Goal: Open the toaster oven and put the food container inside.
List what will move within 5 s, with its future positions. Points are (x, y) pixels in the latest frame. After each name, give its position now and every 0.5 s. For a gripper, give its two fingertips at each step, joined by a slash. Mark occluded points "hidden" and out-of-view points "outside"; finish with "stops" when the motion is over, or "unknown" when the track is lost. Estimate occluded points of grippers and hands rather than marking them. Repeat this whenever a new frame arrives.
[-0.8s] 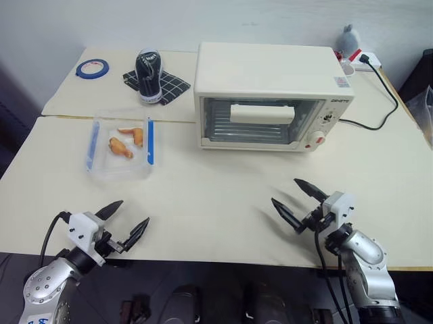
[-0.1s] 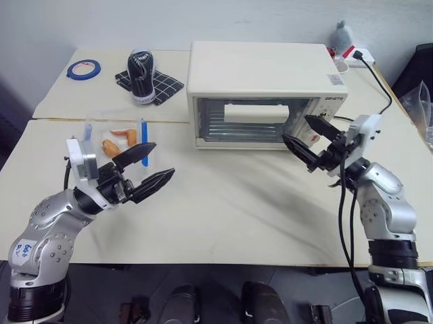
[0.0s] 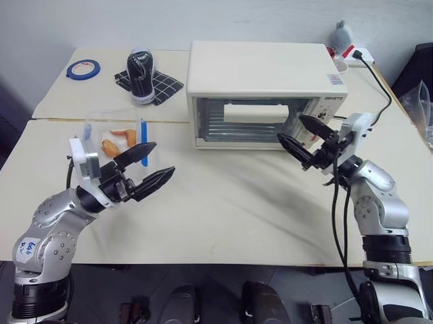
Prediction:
glass toaster oven door with white handle: (252, 121) (254, 131) (256, 151) (253, 167) (246, 173) stops
clear food container with blue clips: (116, 144) (116, 144) (116, 144) (116, 144) (116, 144) (116, 144) (116, 144) (116, 144) (114, 149) (103, 161) (134, 173)
chicken drumstick: (114, 149) (114, 149) (114, 149) (114, 149) (114, 149) (114, 149) (114, 149) (114, 149) (105, 165) (86, 180) (110, 184)
chicken wing: (127, 136) (127, 136) (127, 136) (127, 136) (127, 136) (127, 136) (127, 136) (127, 136) (122, 154) (108, 173) (133, 189)
left gripper: (156, 143)/(175, 167) (160, 149)/(179, 172) (194, 149)/(201, 159) (214, 158)/(215, 161) (163, 181)/(176, 188) (90, 188)/(109, 194) (101, 170)/(104, 173) (121, 155)/(122, 161) (103, 160)/(104, 164) (77, 164)/(78, 167) (103, 158)/(101, 162)
right gripper: (299, 116)/(277, 134) (281, 136)/(263, 163) (291, 161)/(274, 188) (314, 178)/(294, 204) (317, 171)/(294, 198) (276, 159)/(259, 193) (270, 169)/(259, 204) (272, 174)/(261, 209) (273, 172)/(262, 207) (274, 170)/(262, 206) (286, 176)/(273, 210)

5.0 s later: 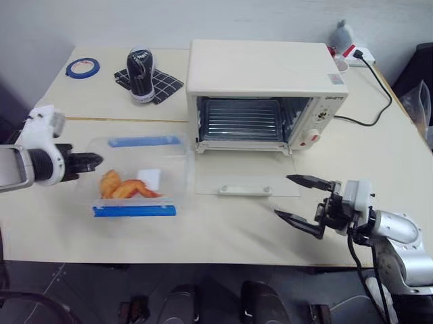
glass toaster oven door with white handle: (246, 173) (246, 173) (246, 173) (246, 173) (246, 173) (246, 173) (246, 173) (246, 173) (246, 173) (244, 165) (246, 135)
clear food container with blue clips: (134, 173) (227, 165) (235, 168) (238, 169) (238, 169) (242, 149) (246, 128) (246, 118) (243, 118) stops
chicken drumstick: (110, 184) (194, 168) (200, 168) (203, 168) (203, 168) (209, 148) (215, 128) (216, 119) (213, 121) stops
chicken wing: (133, 189) (212, 177) (221, 178) (225, 178) (225, 178) (229, 157) (234, 135) (235, 125) (232, 127) stops
left gripper: (103, 158)/(101, 162) (191, 142)/(191, 145) (213, 138)/(213, 141) (191, 153)/(191, 158) (156, 197)/(156, 200) (184, 172)/(184, 174) (213, 146)/(213, 149) (208, 141)/(211, 149) (170, 156)/(178, 181) (150, 157)/(162, 186) (146, 148)/(162, 176)
right gripper: (286, 176)/(273, 210) (315, 191)/(296, 223) (320, 191)/(296, 222) (302, 214)/(286, 233) (266, 248)/(265, 251) (265, 205)/(264, 208) (264, 162)/(263, 165) (276, 153)/(275, 156) (301, 181)/(300, 183) (299, 174)/(298, 177) (295, 137)/(294, 139)

